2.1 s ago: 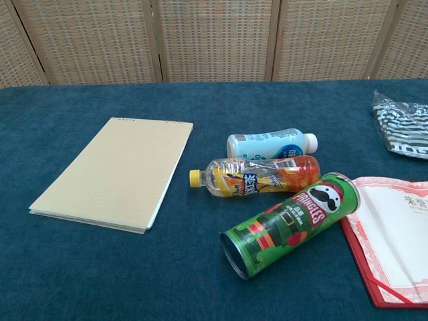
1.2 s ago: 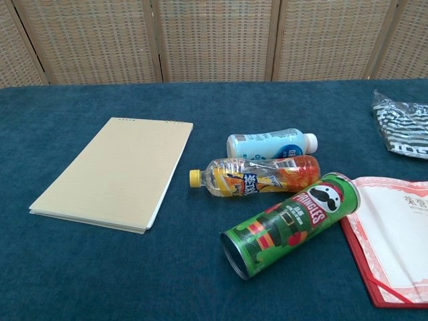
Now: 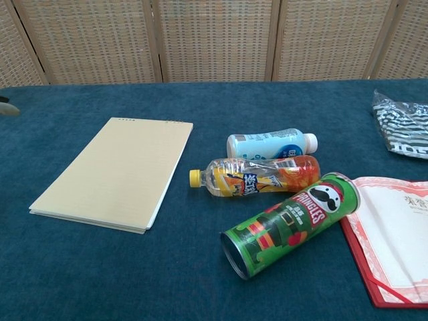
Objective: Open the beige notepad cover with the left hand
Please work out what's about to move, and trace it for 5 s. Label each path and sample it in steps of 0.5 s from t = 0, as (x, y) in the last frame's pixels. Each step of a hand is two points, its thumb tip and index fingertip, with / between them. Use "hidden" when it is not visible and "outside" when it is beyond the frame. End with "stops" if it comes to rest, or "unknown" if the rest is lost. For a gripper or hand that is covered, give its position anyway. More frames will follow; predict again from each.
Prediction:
beige spiral notepad: (118, 174) (118, 174) (118, 174) (118, 174) (118, 174) (118, 173) (120, 170) (124, 163) (129, 154) (131, 152) (132, 151)
left robot hand: (0, 182)/(20, 112) (41, 198)/(73, 130) (69, 217)/(104, 157) (80, 221)/(114, 166) (87, 222)/(120, 168) (91, 222)/(122, 169) (92, 217)/(121, 166) (97, 205)/(124, 160) (99, 182)/(124, 143) (99, 172)/(124, 136) (99, 165)/(123, 132)

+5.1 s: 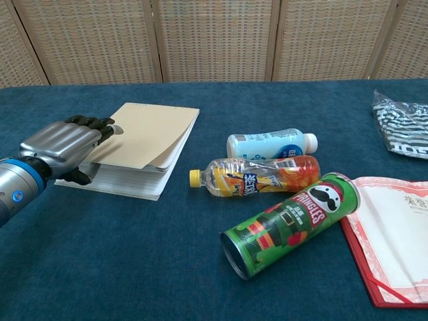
beige spiral notepad: (132, 151) (132, 151) (132, 151) (132, 151) (132, 151) (131, 151) (126, 154) (118, 164) (106, 177) (92, 191) (82, 202)
left robot hand: (99, 164)/(123, 132) (97, 158)/(120, 129) (94, 150)/(116, 123) (94, 143)/(114, 118) (94, 138)/(107, 130) (92, 133)/(103, 132) (87, 136)/(99, 136) (75, 145)/(90, 144) (63, 153)/(81, 153) (52, 165)/(71, 165) (42, 181)/(65, 183)

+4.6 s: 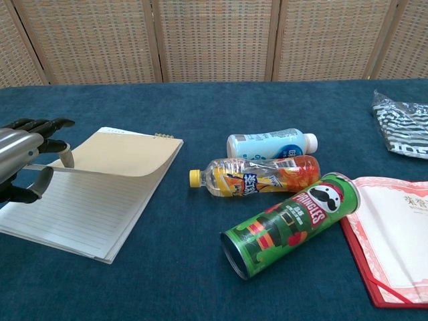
beige spiral notepad: (90, 193) (80, 205) (70, 214) (64, 221) (60, 227) (60, 222) (67, 207) (71, 198) (74, 193) (78, 190) (84, 187)
left robot hand: (49, 167)/(70, 167) (40, 185)/(64, 187) (19, 193)/(48, 191) (5, 204)/(37, 201) (1, 209)/(26, 206) (10, 153)/(34, 157) (47, 88)/(64, 92) (73, 62)/(85, 64) (92, 56)/(99, 56) (105, 53)/(110, 54) (116, 68)/(125, 36)

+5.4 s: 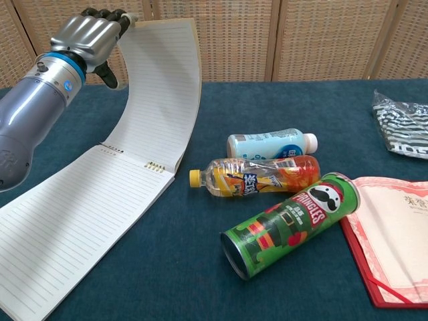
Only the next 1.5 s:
beige spiral notepad: (89, 183) (95, 181) (96, 196) (96, 197)
left robot hand: (126, 84)/(137, 19) (111, 68)/(119, 0) (110, 68)/(120, 0) (59, 115)/(72, 36)

